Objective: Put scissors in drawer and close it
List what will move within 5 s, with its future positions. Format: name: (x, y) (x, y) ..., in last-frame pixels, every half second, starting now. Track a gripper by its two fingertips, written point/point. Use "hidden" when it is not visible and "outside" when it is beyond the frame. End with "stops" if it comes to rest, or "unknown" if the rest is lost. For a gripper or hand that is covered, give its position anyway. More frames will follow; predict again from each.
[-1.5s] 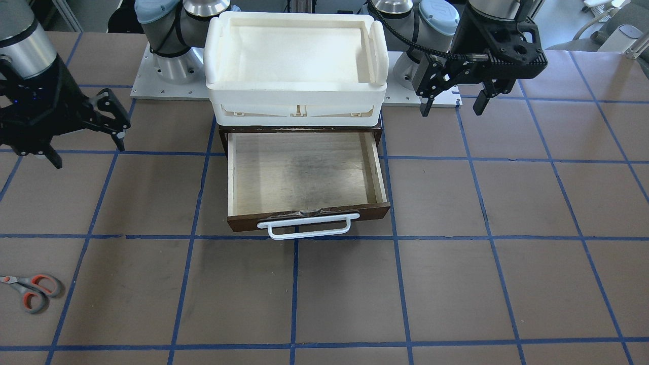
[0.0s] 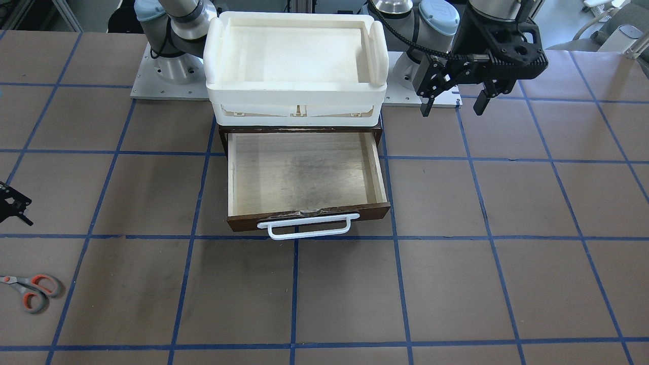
scissors with orange-grey handles: (18, 287) (18, 287) (18, 287) (18, 287) (18, 287) (18, 287) (18, 288) (15, 288) (15, 284) (44, 271) (122, 239)
robot's right gripper: (44, 217)/(12, 253) (40, 234)/(14, 271) (40, 247)/(18, 283) (42, 253)/(22, 287) (45, 253)/(26, 286) (46, 255)/(31, 282) (45, 259)/(35, 277) (39, 261)/(33, 272) (31, 259)/(24, 271) (51, 253)/(43, 266) (120, 224)/(113, 237)

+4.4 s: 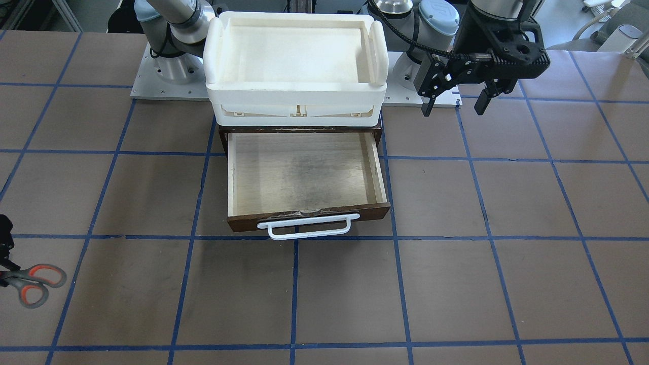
scissors with orange-grey handles: (21, 280) (100, 248) (178, 217) (256, 185) (278, 179) (300, 173) (305, 179) stops
robot's left gripper: (477, 107)/(427, 110) (477, 107)/(427, 111) (477, 107)/(427, 110) (477, 107)/(427, 110) (477, 106)/(427, 110) (476, 106)/(427, 110) (476, 106)/(427, 110) (475, 108)/(426, 111) (467, 126)/(419, 131) (423, 167)/(376, 171) (370, 203)/(326, 208)
robot's right gripper: (38, 258)/(31, 270) (95, 235)/(88, 249) (180, 197)/(176, 210) (252, 170)/(250, 182) (285, 160)/(285, 172) (302, 155)/(303, 166) (305, 152)/(305, 167) (293, 146)/(291, 184) (237, 166)/(199, 197) (171, 179)/(116, 189) (148, 172)/(96, 170)

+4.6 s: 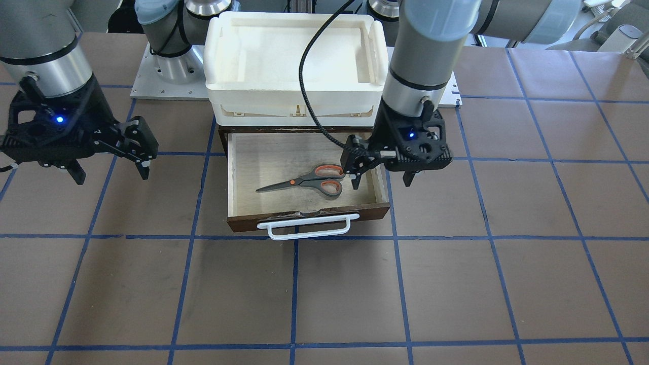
scissors with orange-grey handles: (305, 182) (305, 182) (305, 182) (305, 182) (305, 182) (305, 182) (305, 182) (305, 182) (302, 176) (301, 168) (300, 161)
wooden drawer with white handle: (305, 179) (305, 179) (305, 179) (305, 179) (305, 179) (305, 179) (305, 179) (305, 179) (303, 173) (302, 165) (301, 157)
robot's left gripper: (408, 175)/(361, 179) (359, 212)/(314, 217) (339, 233)/(296, 239) (336, 251)/(295, 258) (349, 247)/(309, 255) (350, 242)/(311, 248) (342, 239)/(305, 245) (338, 233)/(302, 239) (336, 223)/(300, 230) (334, 217)/(297, 224) (329, 208)/(290, 214)
robot's right gripper: (157, 178)/(102, 184) (152, 169)/(101, 166) (168, 158)/(118, 158) (170, 151)/(120, 151) (171, 151)/(121, 151) (169, 149)/(118, 149) (168, 144)/(118, 145) stops

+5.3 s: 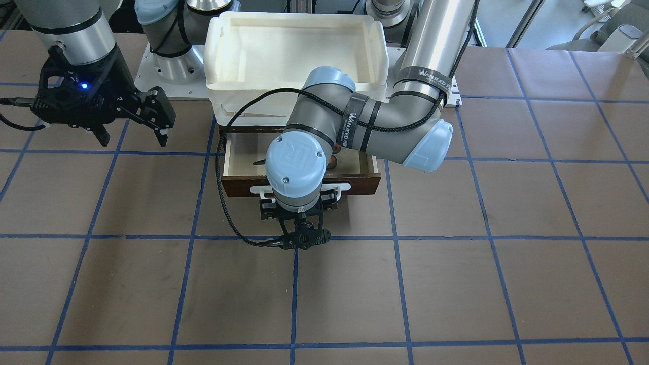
wooden drawer with white handle: (301, 152) (301, 141) (301, 133) stops
robot's left gripper: (324, 196)/(285, 203) (325, 175)/(287, 181) (329, 151)/(291, 157) (330, 147)/(292, 152) (346, 139)/(304, 146) (371, 97)/(323, 100) (384, 66)/(334, 68) (434, 75)/(380, 75) (476, 106)/(420, 107) (468, 107)/(414, 106) (474, 107)/(420, 108)

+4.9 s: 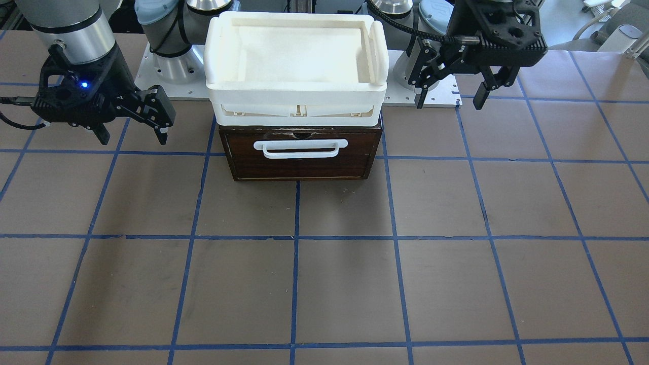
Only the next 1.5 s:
robot's left gripper: (474, 105)/(419, 106) (470, 118)/(417, 120) (489, 123)/(438, 127) (491, 121)/(440, 125)

